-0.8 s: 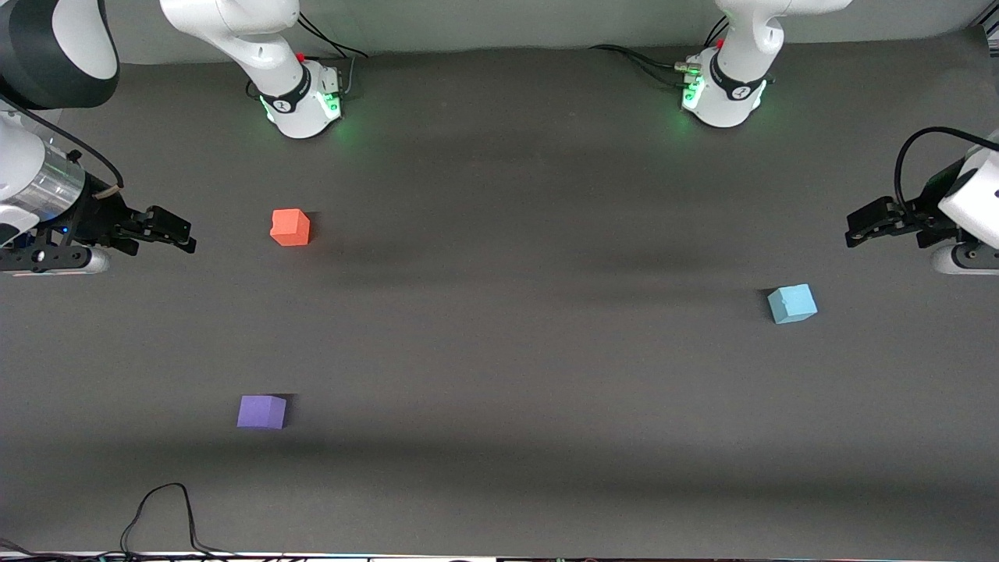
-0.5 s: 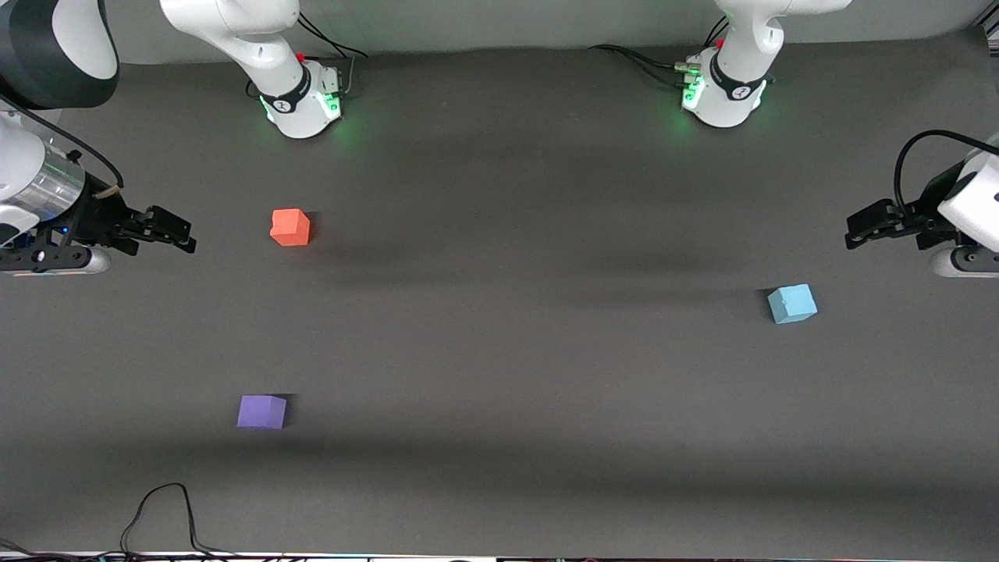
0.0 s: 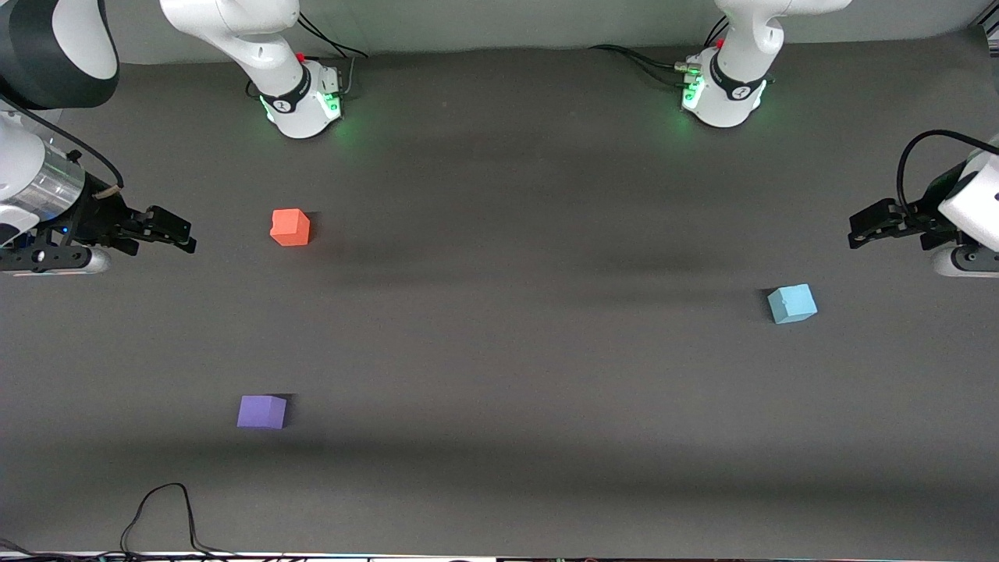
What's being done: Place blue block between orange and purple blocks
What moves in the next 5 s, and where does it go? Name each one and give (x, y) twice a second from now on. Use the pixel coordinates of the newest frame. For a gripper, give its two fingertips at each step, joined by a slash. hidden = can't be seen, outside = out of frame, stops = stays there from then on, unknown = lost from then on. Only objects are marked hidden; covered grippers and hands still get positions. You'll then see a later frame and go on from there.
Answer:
light blue block: (791, 304) (791, 304) (791, 304) (791, 304) (791, 304) (791, 305) (789, 305) (754, 301) (664, 291) (573, 282) (509, 275)
robot's left gripper: (854, 242)/(921, 243) (886, 236)/(953, 237) (875, 272)/(933, 271) (811, 291)/(860, 291) (780, 306)/(824, 306) (777, 308)/(815, 307) (788, 315)/(815, 314) (710, 301)/(738, 301) (525, 276)/(550, 273) (496, 277)/(518, 275) (490, 278)/(534, 276)
robot's right gripper: (140, 250)/(192, 248) (140, 250)/(192, 248) (140, 250)/(192, 248) (140, 250)/(192, 248) (140, 250)/(192, 248) (140, 250)/(192, 248) (140, 250)/(192, 248) (139, 250)/(191, 248) (141, 250)/(193, 248) (229, 258)/(279, 249) (335, 268)/(384, 258)

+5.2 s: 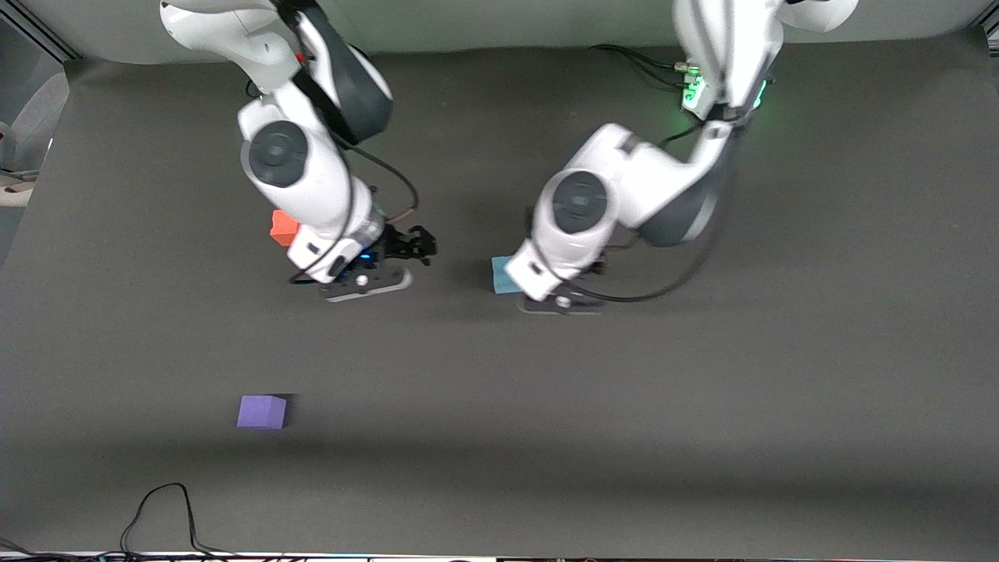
light blue block: (509, 275) (509, 275) (509, 275) (503, 276) (481, 280) (355, 297) (273, 303) (274, 306) stops
robot's left gripper: (532, 274)/(580, 274) (738, 288)/(793, 291) (845, 258)/(912, 257) (843, 240)/(910, 239) (843, 224)/(912, 226) stops
robot's right gripper: (377, 271)/(426, 262) (469, 270)/(514, 263) (487, 279)/(526, 273) (491, 280)/(515, 277) (462, 286)/(485, 284) (324, 302)/(350, 301) (250, 307)/(273, 306) (259, 309)/(281, 307) (262, 310)/(285, 309) (253, 312)/(292, 311) (236, 303)/(277, 299)

